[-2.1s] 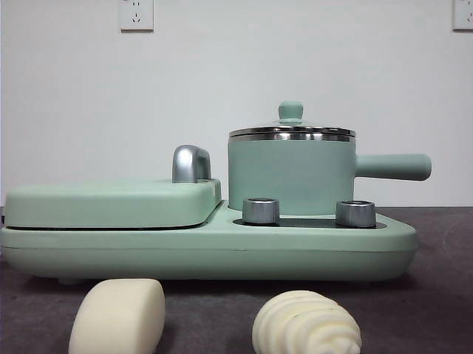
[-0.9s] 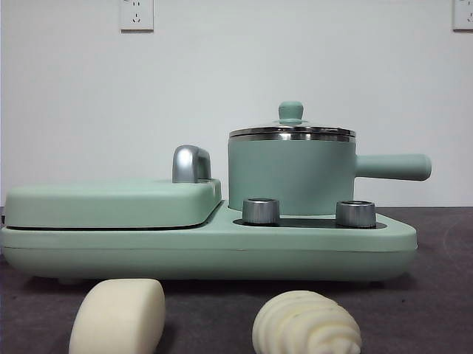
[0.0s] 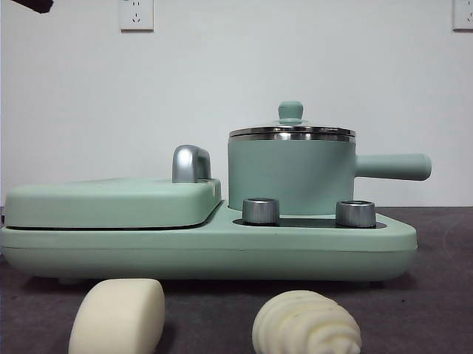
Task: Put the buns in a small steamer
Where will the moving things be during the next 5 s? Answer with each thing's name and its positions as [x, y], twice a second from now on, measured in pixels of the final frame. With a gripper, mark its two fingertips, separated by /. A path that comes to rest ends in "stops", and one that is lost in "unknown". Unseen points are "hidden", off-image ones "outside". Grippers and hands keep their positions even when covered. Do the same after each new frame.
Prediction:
glass lid with green knob: [292, 125] [292, 125] [292, 125] [292, 125] [292, 125] [292, 125] [292, 125] [292, 124] [289, 118] [263, 84] [170, 35]
left gripper: [52, 3]/[47, 11] [65, 0]/[37, 18] [99, 4]/[72, 17] [199, 23]/[172, 43] [280, 50]/[253, 65] [311, 83]/[285, 92] [315, 106]/[288, 111] [314, 118]/[293, 120] [309, 108]/[300, 108] [284, 68]/[275, 70] [198, 18]/[188, 21]

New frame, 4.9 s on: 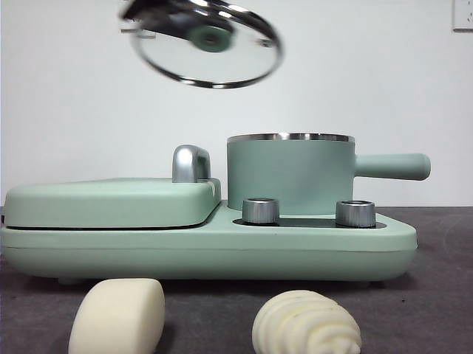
glass lid with green knob: [208, 45] [103, 17] [72, 4] stops
smooth white bun: [117, 322] [117, 322] [117, 322] [117, 322] [129, 300] [199, 166] [275, 41] [285, 57] hidden hidden hidden
left gripper: [232, 28]/[223, 31] [154, 4]/[143, 9] outside outside outside outside outside outside outside outside outside
right gripper: outside outside [221, 102]/[225, 79] [106, 227]/[159, 218] [100, 329]/[150, 302] [181, 175]/[230, 166] [260, 36]/[302, 44] [272, 54]/[306, 60] [269, 132]/[302, 134] [287, 56]/[262, 44] outside

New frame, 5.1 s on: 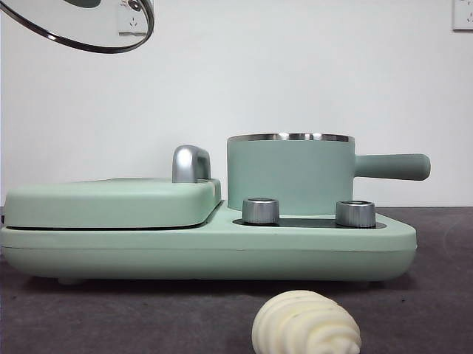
glass lid with green knob: [72, 3] [72, 3] [72, 3] [72, 3] [72, 3] [72, 3] [72, 3] [72, 3] [72, 3] [73, 4] [98, 15]
swirled white bun: [307, 330] [307, 330] [307, 330] [307, 332] [339, 176] [337, 10] [326, 66] [311, 133] hidden hidden hidden
right gripper: outside outside [253, 279]/[296, 251] [276, 337]/[308, 306] [312, 170]/[357, 162] [314, 1]/[353, 1] [310, 62]/[341, 60] [295, 132]/[320, 129] [281, 126]/[314, 127] outside [417, 18]/[380, 8]

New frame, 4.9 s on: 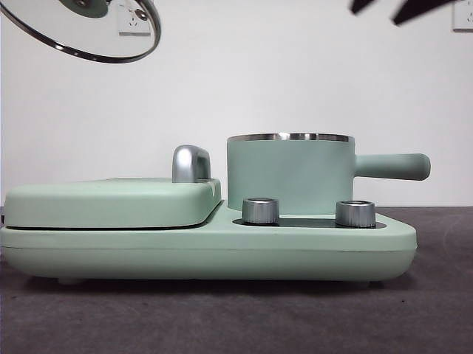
glass lid with green knob: [77, 12] [151, 23] [252, 61] [277, 99] [286, 112] [287, 117] [290, 122] [292, 123] stops
left gripper: [110, 0]/[99, 0] [181, 5]/[171, 8] [272, 43]/[262, 47] [296, 84]/[287, 85] [305, 99]/[296, 100] [306, 108]/[297, 109] [309, 115]/[299, 115] [311, 116]/[302, 117] [313, 117]/[303, 118] [315, 118]/[295, 120] [297, 106]/[266, 116]
right gripper: [395, 22]/[353, 12] [469, 9]/[443, 0] outside outside outside outside outside outside outside outside outside

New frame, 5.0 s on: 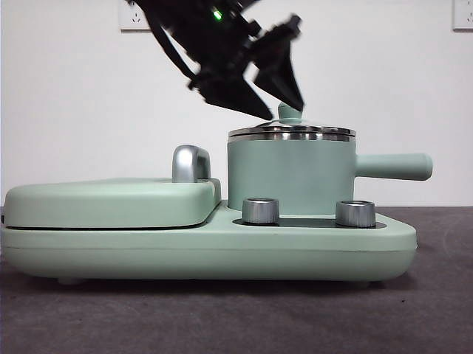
left gripper: [302, 109]/[272, 118] [166, 39]/[135, 63] [24, 24]/[0, 41] outside outside outside outside outside outside outside outside

